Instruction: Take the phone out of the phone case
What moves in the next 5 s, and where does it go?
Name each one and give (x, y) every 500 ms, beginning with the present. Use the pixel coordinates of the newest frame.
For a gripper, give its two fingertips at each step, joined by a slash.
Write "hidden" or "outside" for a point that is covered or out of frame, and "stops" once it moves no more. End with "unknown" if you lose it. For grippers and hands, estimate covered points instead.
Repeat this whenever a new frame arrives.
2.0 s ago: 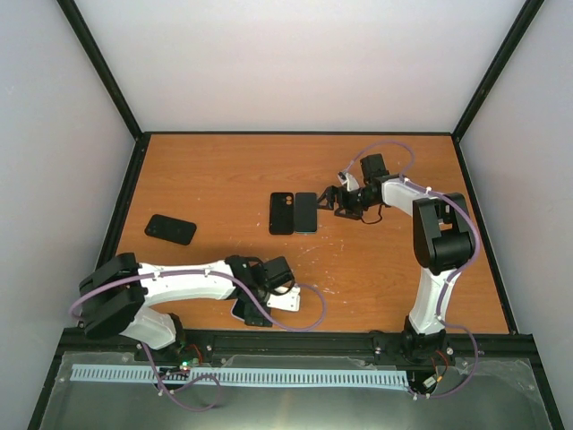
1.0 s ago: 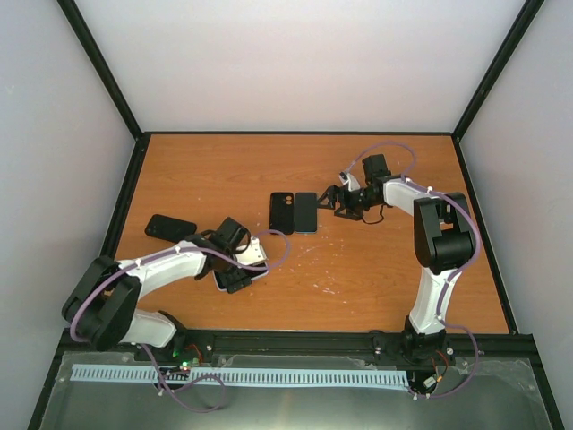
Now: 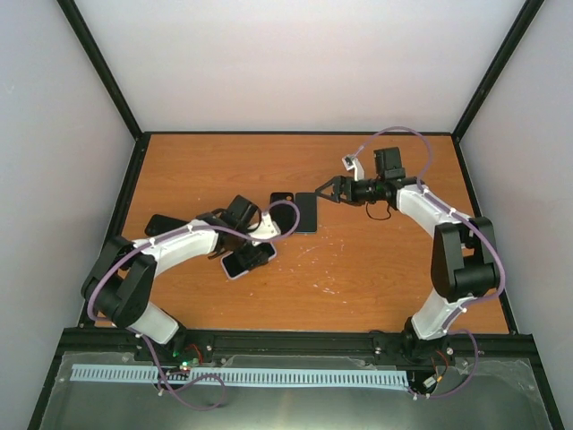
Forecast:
lavender phone case: (249, 260) (271, 208) (273, 204) (274, 203) (284, 191) (298, 182) (300, 185) (296, 188) stops
black-screen smartphone: (249, 260) (271, 208) (273, 204) (274, 203) (284, 191) (298, 182) (300, 185) (296, 188) stops
robot's left gripper: (253, 241)/(265, 262) (271, 186)/(288, 205) (273, 180)/(291, 198) (274, 178)/(292, 196) (267, 170)/(291, 194) (252, 172)/(268, 194) (252, 186)/(261, 205) stops
robot's right gripper: (316, 192)/(332, 196) (308, 186)/(318, 188) (287, 186)/(296, 189) (287, 186)/(290, 188) (299, 181)/(300, 182) (314, 172)/(314, 172) (319, 175)/(319, 174) (313, 179)/(313, 178) stops

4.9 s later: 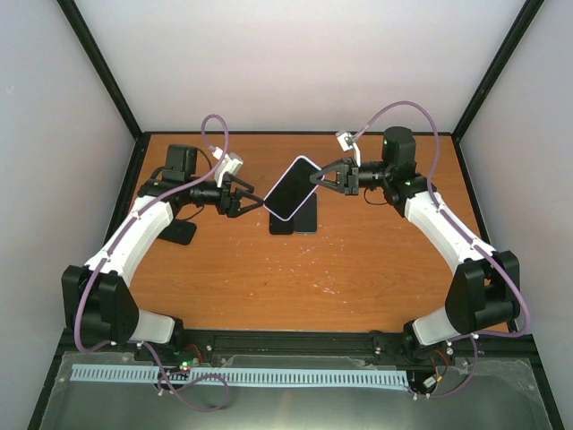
lavender phone case: (293, 188) (291, 189) (290, 190) (282, 199) (277, 210) (270, 214) (255, 199) (245, 189) (239, 188) stops
black-screen smartphone: (293, 188) (291, 189) (290, 190) (282, 199) (277, 210) (270, 214) (255, 199) (245, 188) (239, 184) stops
robot's left gripper: (254, 190)/(263, 203) (253, 192)/(263, 201) (256, 194)/(264, 203) (264, 205)/(267, 213) (273, 210)/(273, 216) (277, 214)/(277, 215) (260, 197)/(260, 197) (247, 187)/(247, 186) (241, 185)/(241, 183) stops
robot's right gripper: (310, 178)/(310, 177) (306, 179)/(307, 178) (306, 180)/(307, 179) (297, 188)/(296, 187) (293, 198)/(292, 197) (283, 201)/(283, 199) (288, 178)/(289, 173) (282, 171)/(293, 159) (254, 191)/(266, 170) (235, 207)/(244, 183) (232, 203)/(240, 182)

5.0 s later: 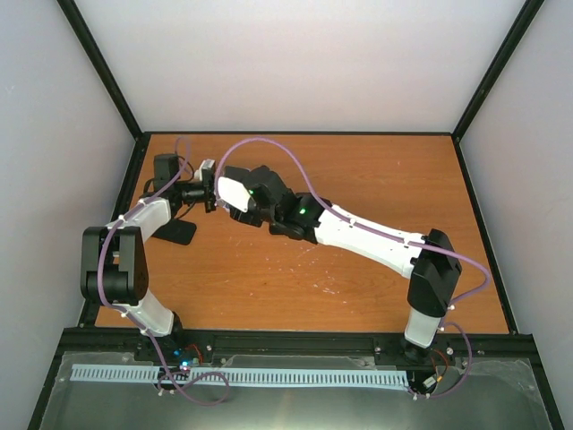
lavender phone case: (237, 192) (237, 192) (237, 192) (238, 195) (239, 195) (243, 202) (248, 208) (252, 212) (255, 212) stops
robot's left gripper: (242, 189)/(242, 187) (241, 189)/(241, 187) (240, 188)/(240, 186) (241, 192)/(242, 190) (237, 190)/(238, 188) (235, 197)/(236, 196) (245, 212)/(246, 211) (253, 213)/(255, 212) (258, 212)/(259, 211) (252, 212)/(263, 205) (236, 212)/(258, 202)
robot's right gripper: (232, 203)/(240, 182) (230, 203)/(237, 180) (230, 195)/(232, 187) (234, 191)/(235, 189) (254, 152)/(255, 150) (304, 155)/(305, 153) (323, 157)/(324, 156) stops

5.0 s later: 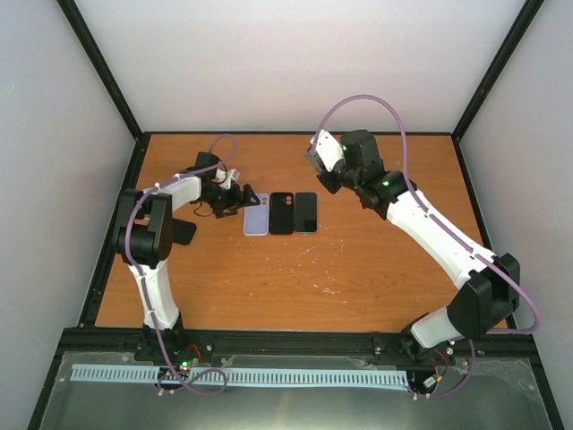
black-screen smartphone: hidden hidden (271, 177) (260, 171) (256, 173) (248, 172) (240, 163) (249, 160) (261, 163) (265, 166) (286, 178)
robot's left gripper: (237, 212)/(259, 203) (220, 181)/(236, 168) (231, 173)/(236, 158) (245, 179)/(247, 168) (249, 175)/(250, 172) (245, 172)/(245, 171) (235, 162)/(236, 162) (247, 159)/(248, 159) (260, 161)/(260, 162) (262, 164)/(262, 165) (258, 159)/(264, 167)
robot's right gripper: (321, 160)/(322, 158) (298, 160)/(299, 158) (262, 187)/(262, 186) (251, 186)/(251, 184) (245, 192)/(245, 191) (250, 210)/(249, 195) (256, 201)/(267, 171) (276, 177)/(288, 160) (275, 175)/(279, 168) (273, 170)/(273, 169) (282, 173)/(283, 173)

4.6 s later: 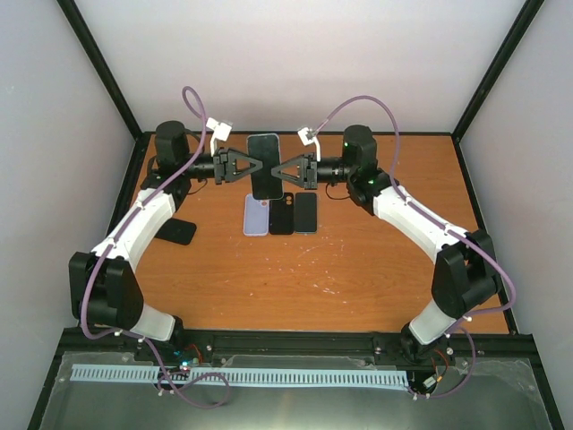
black-screen smartphone: (265, 167) (293, 182) (321, 197) (332, 208) (331, 211) stops
phone in black case: (170, 229) (170, 229) (170, 229) (170, 229) (170, 229) (170, 229) (170, 229) (170, 229) (170, 229) (175, 227) (188, 222)
robot's left gripper: (262, 163)/(262, 165) (249, 158)/(260, 164) (214, 163)/(238, 161) (209, 165)/(234, 168) (209, 166)/(234, 171) (207, 166)/(233, 171) (198, 171)/(226, 174) (147, 194)/(176, 187) (143, 232)/(171, 220) (152, 228)/(177, 215) (178, 208)/(203, 205)
robot's right gripper: (273, 171)/(273, 171) (297, 176)/(297, 175) (335, 193)/(336, 193) (336, 209)/(337, 210) (334, 211)/(336, 212) (328, 207)/(335, 213) (324, 204)/(342, 213) (328, 198)/(349, 204) (329, 193)/(350, 198) stops

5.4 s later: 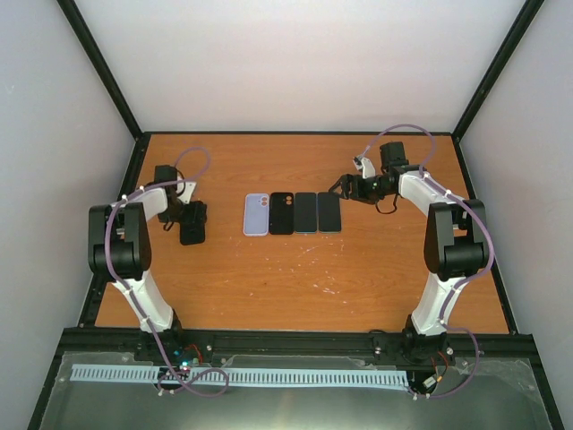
phone in black case: (192, 223) (187, 223) (188, 223) (188, 222) (193, 220) (221, 218) (257, 220) (275, 215) (280, 200) (296, 189) (296, 188)
robot's left gripper: (177, 219)/(205, 221) (173, 220)/(199, 223) (175, 220)/(201, 223) (177, 218)/(201, 221) (182, 214)/(206, 218) (214, 203)/(235, 214) (259, 201)/(277, 218) (270, 198)/(287, 217) (264, 182)/(286, 208) (281, 192)/(293, 217) (280, 197)/(282, 203)
robot's right gripper: (329, 193)/(349, 197) (330, 190)/(350, 194) (329, 189)/(349, 192) (329, 186)/(348, 189) (323, 184)/(341, 186) (311, 185)/(326, 187) (287, 196)/(297, 198) (288, 201)/(290, 201) (298, 192)/(299, 193) (314, 183)/(315, 185) (315, 184)/(316, 186)

